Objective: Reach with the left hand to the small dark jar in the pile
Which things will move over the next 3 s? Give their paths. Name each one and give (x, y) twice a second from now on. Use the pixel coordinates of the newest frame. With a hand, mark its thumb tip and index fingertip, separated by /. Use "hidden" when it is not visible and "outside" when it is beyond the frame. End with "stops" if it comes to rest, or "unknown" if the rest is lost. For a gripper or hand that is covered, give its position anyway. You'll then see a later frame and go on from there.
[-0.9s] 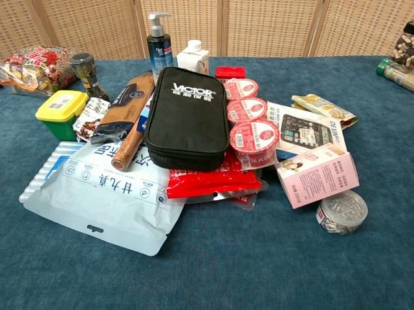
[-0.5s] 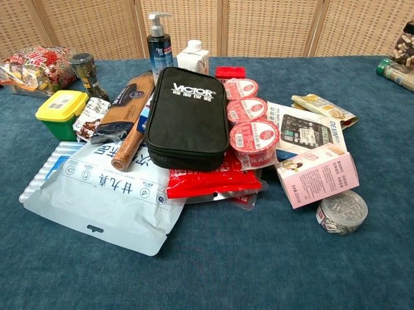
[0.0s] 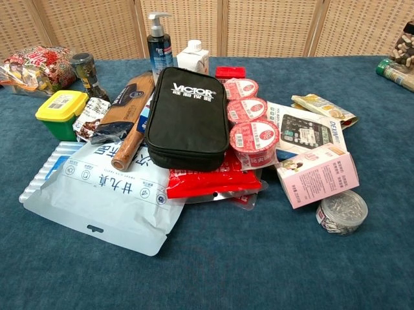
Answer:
left robot hand: outside (50, 72)/(75, 17) (78, 83)/(94, 34) (94, 92)/(104, 54) (95, 93)/(99, 70) (97, 86)/(93, 67) (96, 81)/(91, 61)

